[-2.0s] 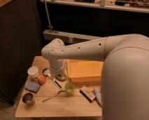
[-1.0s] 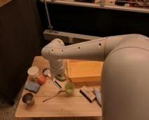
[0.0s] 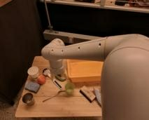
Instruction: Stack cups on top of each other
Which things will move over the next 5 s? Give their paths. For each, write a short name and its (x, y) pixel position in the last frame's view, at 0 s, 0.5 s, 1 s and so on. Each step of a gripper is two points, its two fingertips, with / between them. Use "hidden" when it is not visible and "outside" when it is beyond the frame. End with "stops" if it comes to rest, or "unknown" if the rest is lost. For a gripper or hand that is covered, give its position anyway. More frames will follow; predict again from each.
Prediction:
metal cup: (29, 99) (29, 99) (29, 99) (29, 99) (29, 99) (29, 99) (29, 99) (28, 96) (33, 87) (47, 75) (62, 73)
robot's right gripper: (51, 79)/(66, 77) (43, 80)/(58, 77) (28, 88)/(44, 82) (27, 91)/(42, 85) (26, 97)/(40, 90) (25, 100)/(39, 91) (27, 98)/(37, 92) (30, 94)/(31, 94) (33, 85)/(34, 85) (52, 71)/(53, 71) (68, 72)/(69, 73)

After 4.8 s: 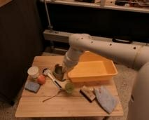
metal cup: (59, 72) (65, 74) (68, 77) (70, 79) (70, 81) (70, 83) (70, 85) (70, 87) stops
robot's right gripper: (63, 71)/(64, 71) (69, 73)/(70, 74) (71, 75)/(72, 75) (73, 77)/(74, 78) (74, 79)/(75, 79) (69, 80)/(78, 81) (64, 81)/(80, 81) (64, 81)/(80, 81) (64, 82)/(80, 81) (67, 81)/(83, 81) (67, 81)/(82, 82)

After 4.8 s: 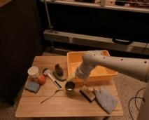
metal cup: (70, 87) (70, 87) (70, 87) (70, 87) (70, 87) (69, 87) (67, 85) (59, 80) (49, 70) (41, 64) (37, 64)
green cup: (70, 89) (70, 89) (70, 89) (70, 89) (70, 89) (69, 88) (67, 87) (59, 82) (49, 72) (42, 66) (38, 66)
robot's right gripper: (67, 81)/(82, 82) (68, 82)/(80, 83) (69, 84)/(79, 84) (67, 85)/(78, 86) (67, 87)/(78, 87) (69, 88)/(77, 88) (68, 88)/(69, 88) (62, 83)/(63, 82) (52, 71)/(53, 71) (44, 65)/(45, 65) (40, 65)/(41, 65)

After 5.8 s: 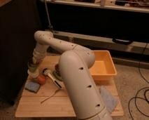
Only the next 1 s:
robot's right gripper: (35, 66)/(36, 66) (30, 68)/(36, 66) (26, 68)/(40, 64)

